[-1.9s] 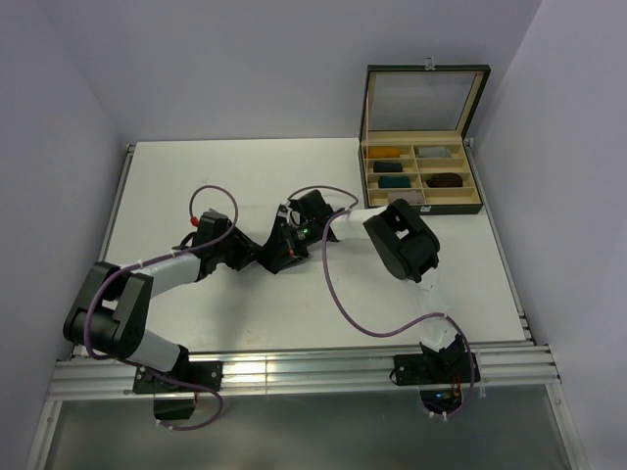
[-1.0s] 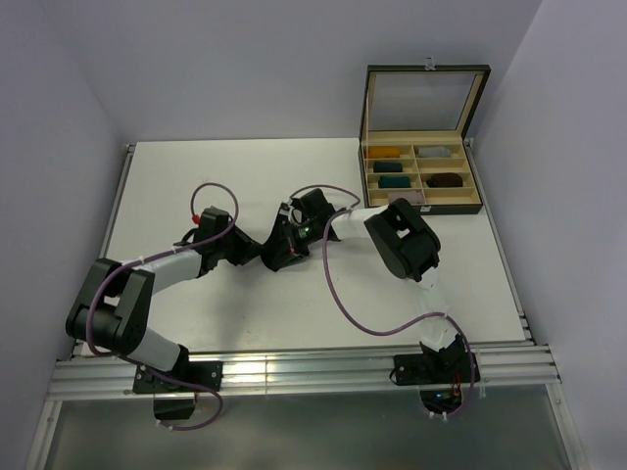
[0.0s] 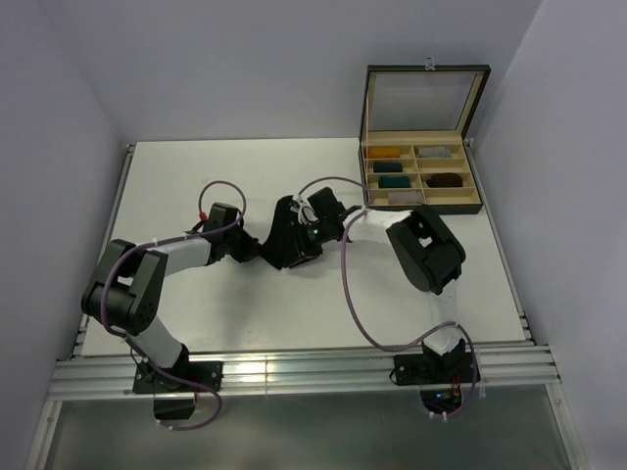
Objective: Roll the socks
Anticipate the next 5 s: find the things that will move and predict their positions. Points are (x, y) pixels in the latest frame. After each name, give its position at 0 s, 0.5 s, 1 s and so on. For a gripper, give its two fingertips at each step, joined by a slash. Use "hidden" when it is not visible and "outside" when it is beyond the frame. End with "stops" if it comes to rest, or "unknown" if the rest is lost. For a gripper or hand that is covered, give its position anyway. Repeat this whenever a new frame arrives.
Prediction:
robot's left gripper: (263, 251)/(264, 249) (263, 250)/(264, 248) (263, 250)/(264, 249) (263, 250)/(264, 249) (263, 250)/(264, 249) (263, 250)/(264, 249) (261, 251)/(265, 247) (247, 266)/(257, 254) (254, 257)/(261, 249) (258, 254)/(261, 251) (262, 251)/(262, 251)
robot's right gripper: (284, 266)/(288, 265) (267, 270)/(271, 265) (271, 269)/(274, 266) (280, 261)/(283, 258) (271, 263)/(275, 258) (275, 263)/(277, 260) (276, 261)/(276, 261) (276, 264)/(276, 264) (276, 265)/(276, 265) (276, 265)/(276, 265) (280, 255)/(286, 255)

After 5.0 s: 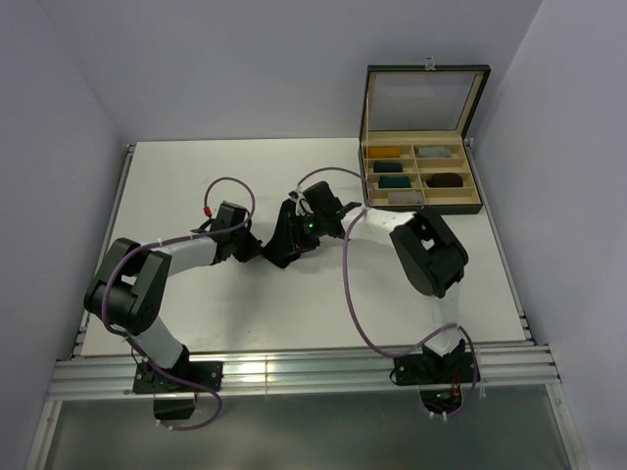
robot's left gripper: (262, 251)/(262, 251) (262, 251)/(262, 251) (262, 251)/(263, 251) (262, 251)/(263, 251) (262, 251)/(263, 251) (249, 259)/(259, 251) (249, 267)/(260, 257) (256, 261)/(266, 252) stops
robot's right gripper: (280, 255)/(286, 254) (275, 271)/(279, 266) (273, 267)/(278, 261) (272, 269)/(279, 260) (277, 258)/(277, 258) (276, 265)/(276, 265) (275, 269)/(275, 269) (275, 266)/(275, 266) (279, 264)/(281, 265) (268, 270)/(277, 262) (271, 277)/(278, 268)

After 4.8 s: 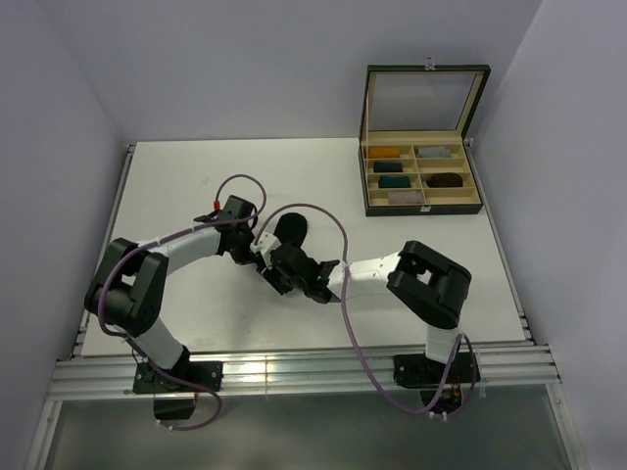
black sock: (284, 244) (284, 244) (286, 246) (289, 249) (290, 249) (291, 249) (294, 247) (296, 245) (297, 244) (294, 247) (284, 255)
robot's left gripper: (258, 260)/(260, 259) (260, 261)/(261, 260) (253, 265)/(265, 258) (251, 263)/(265, 250) (258, 269)/(270, 259) (265, 264)/(275, 256) (273, 259)/(279, 254) (274, 257)/(280, 253) (274, 258)/(280, 254) (273, 257)/(281, 253) (254, 266)/(271, 255)
robot's right gripper: (271, 278)/(279, 268) (268, 275)/(273, 269) (270, 273)/(270, 273) (279, 271)/(279, 271) (281, 270)/(281, 270) (282, 270)/(282, 270) (284, 265)/(290, 267) (281, 268)/(291, 263) (280, 273)/(289, 263) (287, 265)/(287, 265) (277, 274)/(277, 274)

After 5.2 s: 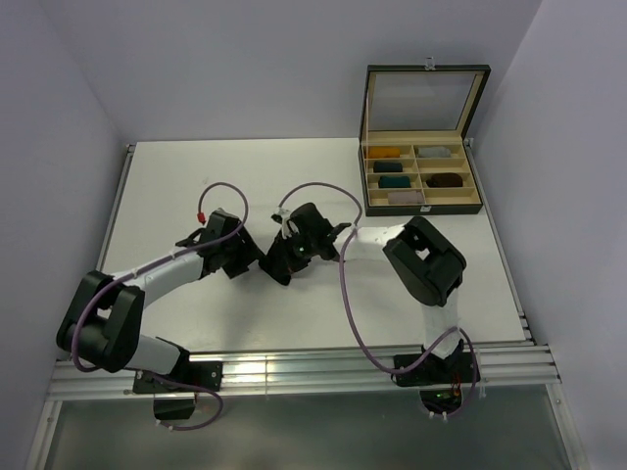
robot's left gripper: (248, 268)/(264, 256) (248, 276)/(262, 264) (251, 270)/(263, 258) (257, 265)/(263, 259) (261, 262)/(263, 261) (262, 262)/(264, 261) (261, 263)/(264, 262) (262, 263)/(264, 262) (253, 265)/(264, 258) (242, 273)/(256, 259) (248, 273)/(258, 262)
robot's right gripper: (276, 275)/(276, 275) (276, 276)/(276, 276) (275, 273)/(275, 273) (276, 271)/(276, 271) (278, 267)/(281, 267) (278, 272)/(286, 263) (272, 279)/(279, 266) (275, 280)/(281, 270) (276, 274)/(276, 274) (271, 278)/(271, 278) (274, 280)/(274, 280)

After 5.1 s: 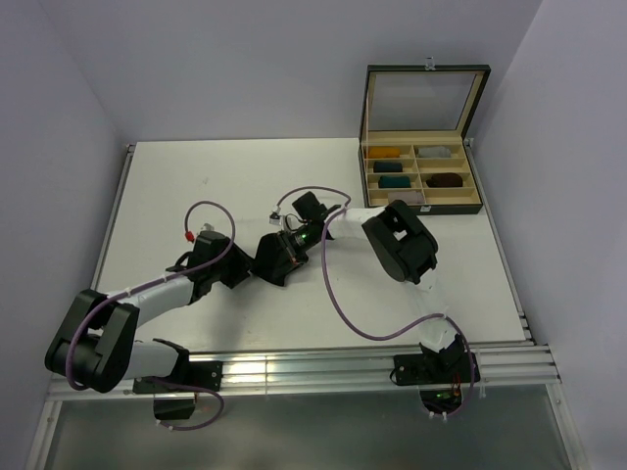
black sock: (272, 259) (272, 259) (279, 255) (286, 252) (288, 250) (288, 250) (283, 253) (276, 258) (276, 259) (278, 261) (282, 261)
robot's left gripper: (248, 273)/(258, 263) (250, 273)/(257, 265) (257, 265)/(257, 265) (268, 255)/(268, 255) (269, 255)/(269, 255) (269, 255)/(269, 255) (264, 254)/(268, 252) (252, 261)/(266, 252) (251, 268)/(265, 256) (255, 271)/(266, 261) (266, 266)/(271, 261)
robot's right gripper: (274, 280)/(274, 280) (273, 279)/(274, 279) (276, 275)/(280, 274) (269, 269)/(281, 256) (275, 275)/(286, 260) (285, 267)/(291, 260) (284, 265)/(284, 265) (276, 271)/(277, 271) stops

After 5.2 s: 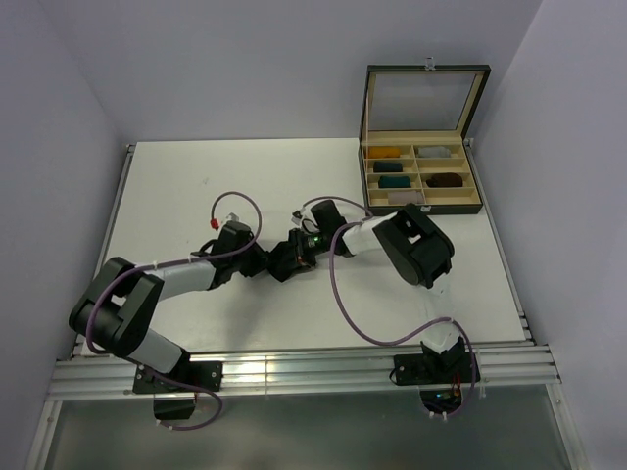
robot's left gripper: (269, 264)/(273, 261) (270, 263)/(275, 260) (272, 262)/(276, 260) (272, 262)/(277, 260) (272, 262)/(277, 259) (270, 259)/(275, 257) (250, 263)/(270, 250) (257, 268)/(274, 255) (267, 270)/(281, 259) (277, 263)/(283, 259) (279, 260)/(284, 257)
robot's right gripper: (276, 273)/(278, 274) (291, 258)/(299, 256) (271, 272)/(280, 264) (275, 275)/(285, 265) (276, 276)/(287, 266) (282, 268)/(282, 268) (281, 270)/(282, 269) (286, 272)/(286, 272) (288, 273)/(289, 273) (289, 272)/(290, 272) (291, 269)/(299, 269)

